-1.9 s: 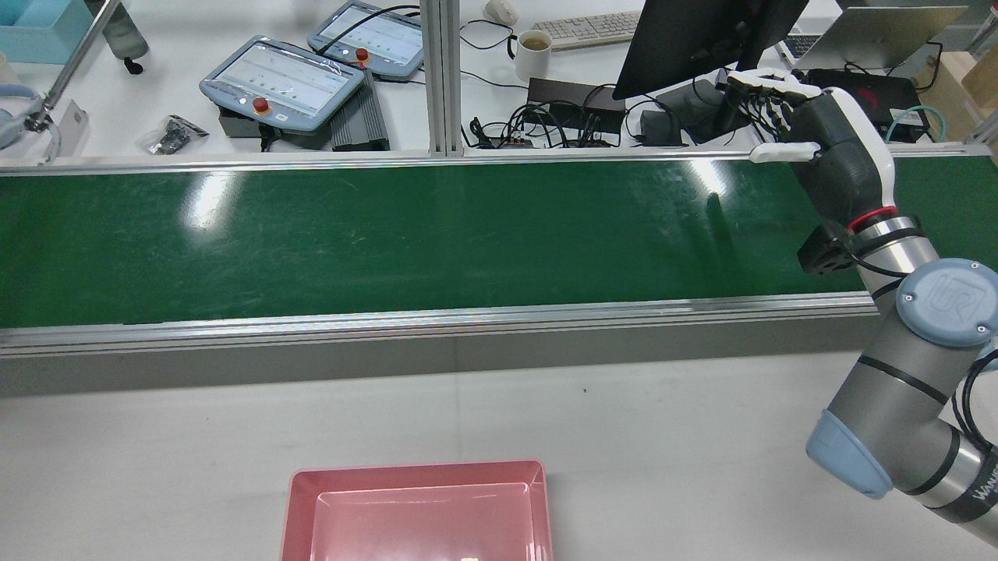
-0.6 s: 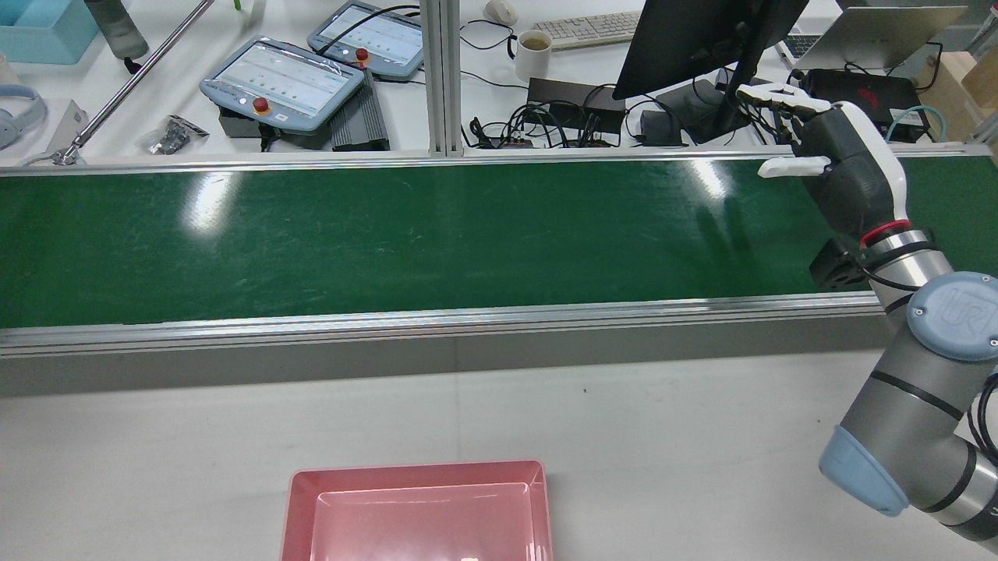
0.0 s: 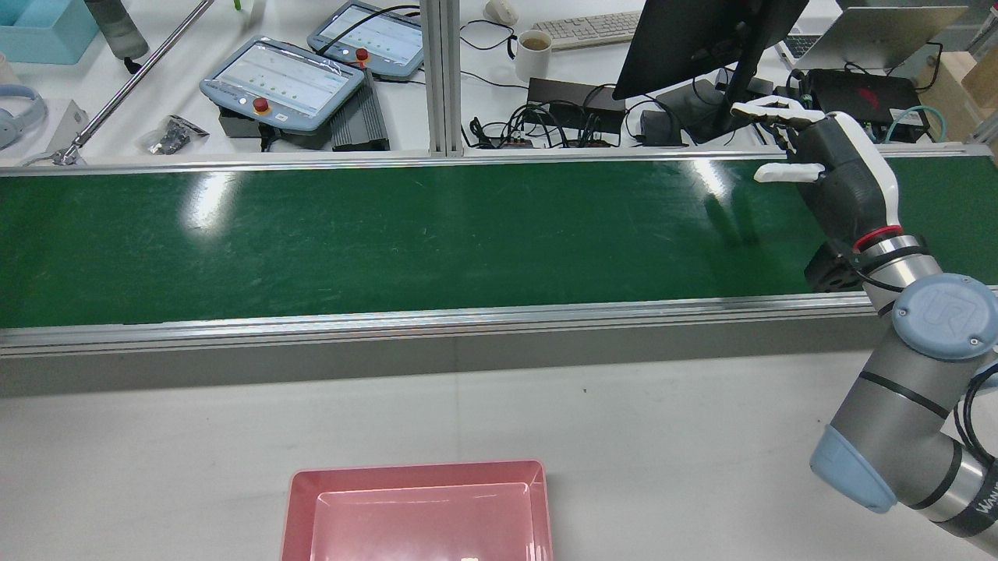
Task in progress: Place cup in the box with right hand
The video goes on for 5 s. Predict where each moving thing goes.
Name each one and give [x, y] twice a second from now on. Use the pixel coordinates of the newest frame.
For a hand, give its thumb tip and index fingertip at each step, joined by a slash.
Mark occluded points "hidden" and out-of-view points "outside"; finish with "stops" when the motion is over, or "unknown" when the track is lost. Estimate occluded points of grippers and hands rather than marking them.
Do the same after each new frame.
light blue plastic cup: hidden hidden hidden hidden [3, 193] [17, 192] [40, 192] [63, 190] [77, 190] [114, 189] [147, 188]
five-fingered robot hand: [755, 175]/[733, 108] [758, 167]/[733, 100] [761, 164]/[738, 98] [763, 163]/[740, 98] [767, 159]/[744, 93] [774, 154]/[750, 87] [776, 154]/[751, 87] [781, 148]/[756, 82] [786, 143]/[760, 78] [794, 138]/[769, 71] [798, 135]/[773, 67]
human hand on the left: outside outside outside outside outside outside [477, 35]/[471, 49] [505, 16]/[495, 29] [512, 11]/[502, 20] stops

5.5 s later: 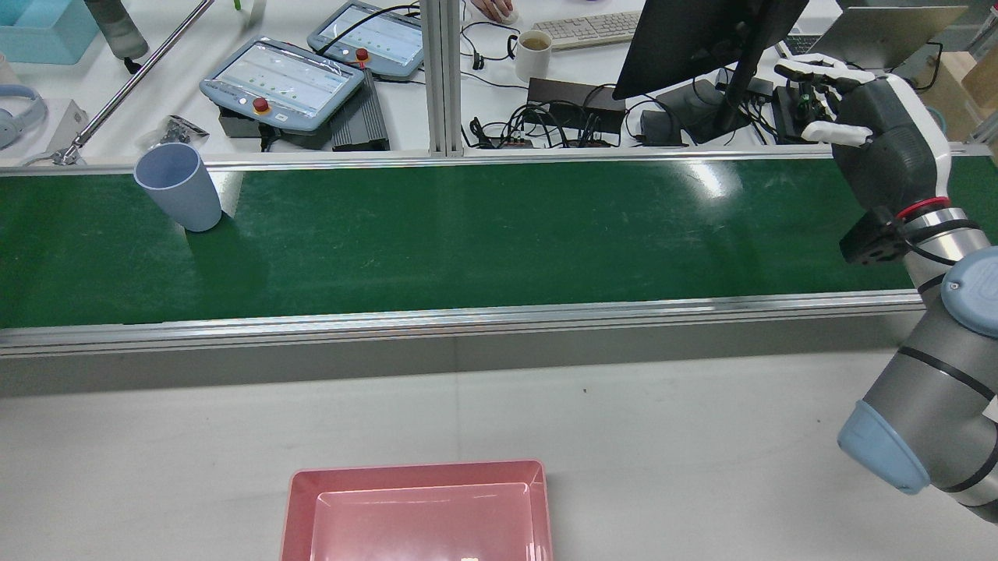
light blue plastic cup: [179, 187] [205, 186] [226, 185] [261, 184] [293, 183] [318, 182] [334, 182] [368, 181] [398, 180] [422, 179] [434, 179]
five-fingered robot hand: [801, 132]/[777, 64] [767, 141]/[741, 77] [728, 142]/[704, 85] [693, 143]/[675, 92] [684, 155]/[667, 100] [683, 169]/[667, 106] [682, 171]/[665, 113] [670, 174]/[655, 123] [663, 175]/[650, 125] stops

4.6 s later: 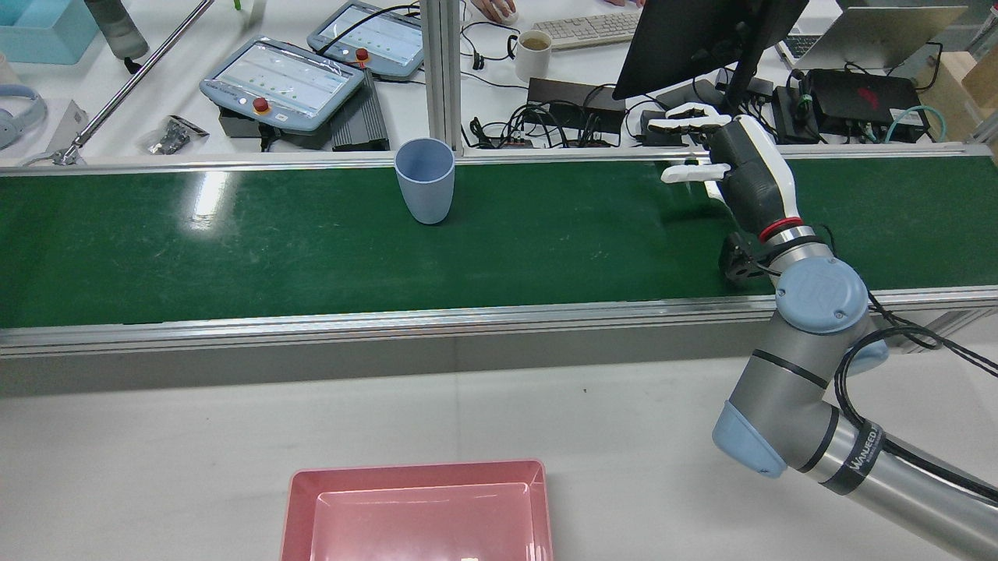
light blue plastic cup: [426, 179] [438, 179] [486, 178] [506, 177] [536, 176] [565, 175] [592, 174] [614, 174] [636, 173] [646, 173] [657, 171]
five-fingered robot hand: [661, 176]/[649, 123] [661, 178]/[649, 126] [663, 179]/[650, 129] [661, 180]/[649, 130] [653, 184]/[640, 132] [645, 189]/[631, 134] [638, 191]/[625, 136] [636, 191]/[623, 136] [633, 190]/[621, 136] [632, 200]/[625, 136] [632, 201]/[631, 133]
human hand on the right: [611, 0]/[621, 5] [609, 1]/[619, 6] [580, 10]/[593, 23] [591, 3]/[605, 9] outside outside outside outside outside outside outside

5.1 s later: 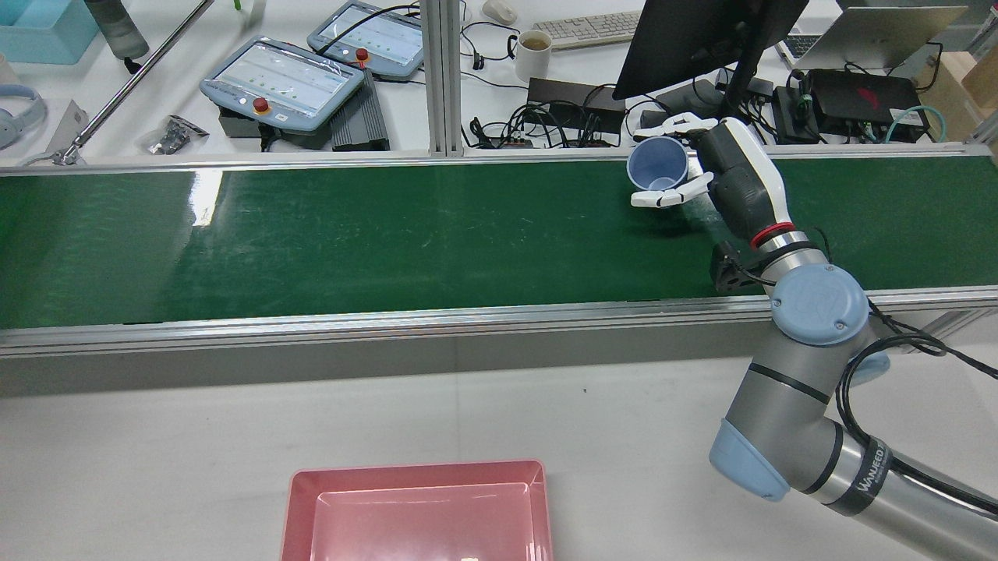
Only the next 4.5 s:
light blue plastic cup: [658, 170] [671, 153] [606, 244] [494, 407] [452, 482] [438, 497] [444, 528] [455, 558] [473, 559] [506, 559]
five-fingered robot hand: [632, 199]/[632, 132] [646, 183]/[640, 107] [598, 292]/[565, 200] [516, 484]/[443, 375] [471, 556]/[405, 456] [449, 559]/[392, 472] [448, 549]/[391, 472] [463, 530]/[402, 458] [534, 479]/[459, 386] [709, 253]/[642, 186]

